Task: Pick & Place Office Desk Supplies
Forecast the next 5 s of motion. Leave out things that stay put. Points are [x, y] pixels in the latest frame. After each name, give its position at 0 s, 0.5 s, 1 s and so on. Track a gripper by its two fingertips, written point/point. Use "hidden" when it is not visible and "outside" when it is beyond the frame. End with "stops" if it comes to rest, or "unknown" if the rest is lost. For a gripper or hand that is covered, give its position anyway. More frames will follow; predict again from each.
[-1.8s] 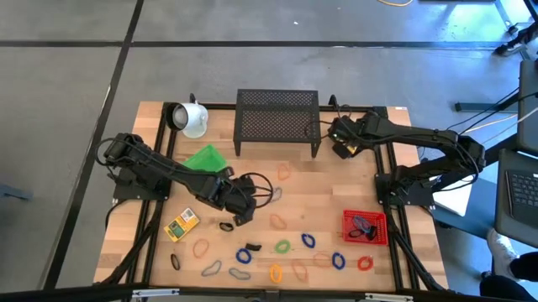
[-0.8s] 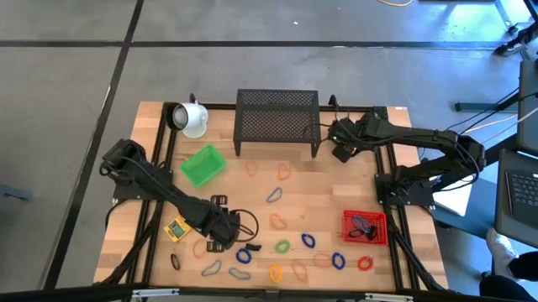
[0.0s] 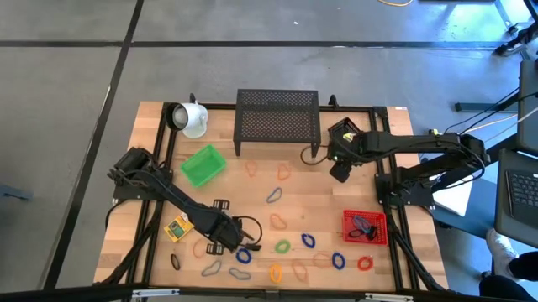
black hair tie: hidden [251, 200] [279, 191] [281, 193] [283, 194] [283, 194] [285, 194] hidden hidden hidden hidden
robot's left gripper: [224, 227]/[224, 228] [249, 203]/[250, 203] [280, 194]/[280, 194] [282, 196]/[282, 197] [285, 191]/[285, 192] [286, 193]/[286, 193] [286, 194]/[287, 198] [280, 190]/[282, 200] [277, 191]/[279, 201] [267, 203]/[269, 212] [253, 235]/[252, 244]
robot's right gripper: [341, 163]/[348, 154] [323, 180]/[329, 170] [287, 200]/[287, 186] [282, 206]/[281, 191] [282, 206]/[281, 191] [281, 196]/[281, 191] [284, 193]/[284, 192] [331, 213]/[331, 213] [356, 228]/[356, 228] [358, 234]/[359, 229] [356, 237]/[360, 226]

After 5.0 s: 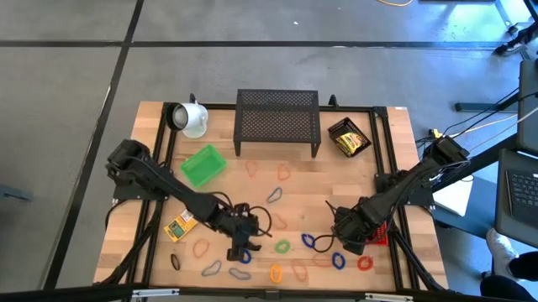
flat black hair tie: [253, 247] hidden hidden [272, 227] [281, 221] [286, 216] [287, 216] [293, 216] hidden hidden hidden
robot's left gripper: [253, 235]/[252, 244] [255, 244]/[253, 254] [255, 245]/[255, 246] [268, 226]/[268, 226] [285, 219]/[285, 219] [287, 217]/[287, 217] [288, 217]/[288, 217] [288, 218]/[288, 223] [283, 193]/[286, 204] [278, 194]/[281, 203] [275, 217]/[274, 226]
robot's right gripper: [356, 237]/[360, 226] [355, 238]/[360, 224] [354, 237]/[360, 224] [342, 230]/[346, 215] [296, 220]/[296, 203] [290, 225]/[288, 207] [288, 222]/[287, 216] [291, 222]/[291, 221] [338, 217]/[338, 217] [359, 226]/[359, 226] [360, 229]/[363, 221]

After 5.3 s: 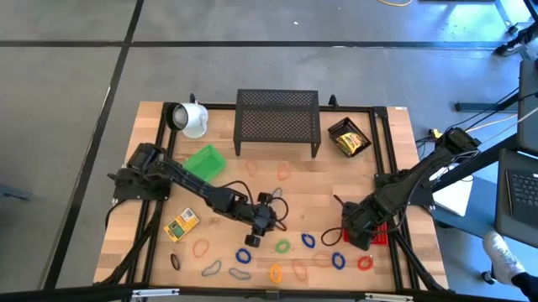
orange rubber band: [278, 221] [278, 221] [278, 221] [280, 213] [286, 209] [290, 208] [292, 210] hidden hidden hidden hidden
robot's left gripper: [275, 221]/[273, 230] [277, 224]/[274, 232] [272, 226]/[272, 226] [278, 216]/[278, 216] [286, 211]/[286, 211] [289, 214]/[289, 214] [290, 213]/[290, 213] [290, 213]/[290, 214] [291, 204]/[290, 212] [284, 191]/[285, 199] [282, 192]/[283, 199]
robot's right gripper: [360, 237]/[365, 225] [349, 238]/[353, 225] [337, 233]/[341, 220] [311, 224]/[313, 208] [299, 216]/[299, 198] [292, 219]/[289, 200] [292, 225]/[289, 211] [290, 217]/[290, 217] [306, 213]/[306, 213] [347, 231]/[347, 231] [362, 230]/[362, 229]

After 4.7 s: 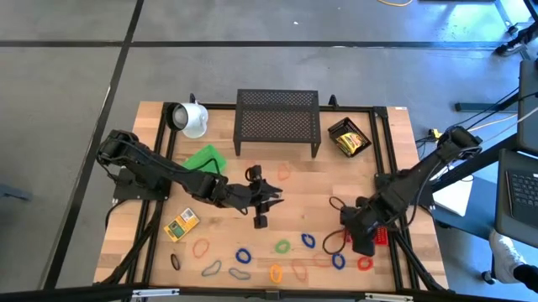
blue hair tie: [244, 256] [244, 256] [244, 256] [244, 256] hidden hidden hidden [272, 195] [252, 177] hidden hidden
robot's left gripper: [282, 191]/[283, 199] [282, 192]/[283, 200] [281, 194]/[282, 202] [240, 230]/[242, 239] [243, 243]/[242, 253] [242, 239]/[241, 245] [250, 229]/[250, 230] [272, 190]/[272, 191] [254, 171]/[255, 172] [211, 155]/[211, 155] [198, 156]/[199, 156]
robot's right gripper: [355, 236]/[355, 236] [363, 229]/[363, 228] [361, 232]/[363, 223] [356, 228]/[358, 216] [351, 226]/[353, 213] [346, 224]/[349, 212] [344, 222]/[346, 210] [319, 202]/[324, 190] [319, 203]/[324, 191] [329, 226]/[331, 214] [329, 231]/[331, 219]

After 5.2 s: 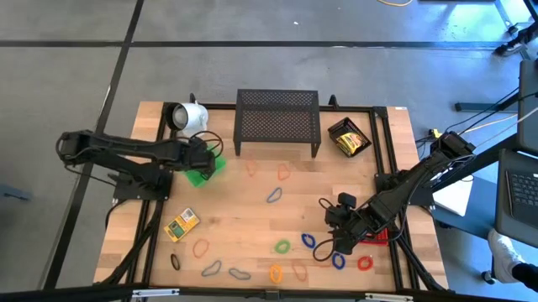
blue hair tie: [308, 241] [308, 241] [308, 241] [308, 241] [308, 241] [308, 241] [308, 241] [308, 241] [308, 240] [308, 239] [305, 212]
robot's left gripper: [199, 158]/[199, 158] [200, 162]/[200, 163] [200, 161]/[203, 163] [210, 156]/[214, 159] [245, 164]/[247, 168] [247, 170]/[248, 175] [247, 170]/[248, 175] [247, 171]/[248, 176] [247, 175]/[248, 180] stops
robot's right gripper: [329, 232]/[330, 220] [328, 232]/[329, 220] [327, 233]/[329, 221] [327, 233]/[328, 221] [310, 238]/[311, 225] [307, 222]/[309, 210] [315, 231]/[312, 218] [308, 238]/[304, 227] [307, 235]/[302, 224] [307, 233]/[306, 232] [313, 211]/[313, 210]

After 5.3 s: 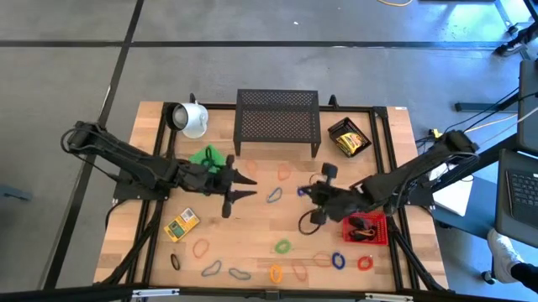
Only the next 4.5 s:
blue hair tie: [302, 192] [289, 189] [280, 186] [279, 184] [277, 182] [274, 176] hidden hidden hidden hidden
robot's left gripper: [257, 184]/[257, 192] [276, 187]/[276, 200] [277, 179]/[278, 192] [278, 177]/[279, 189] [279, 183]/[279, 184] [277, 178]/[277, 180] [235, 161]/[235, 162] [207, 165]/[208, 165] [204, 166]/[207, 169] [210, 166]/[214, 170]
robot's right gripper: [301, 188]/[302, 188] [285, 180]/[286, 178] [283, 184]/[283, 182] [278, 180]/[279, 178] [278, 176]/[278, 174] [286, 190]/[287, 177] [322, 231]/[322, 221] [338, 257]/[336, 247] [339, 263]/[339, 252] [336, 258]/[332, 246]

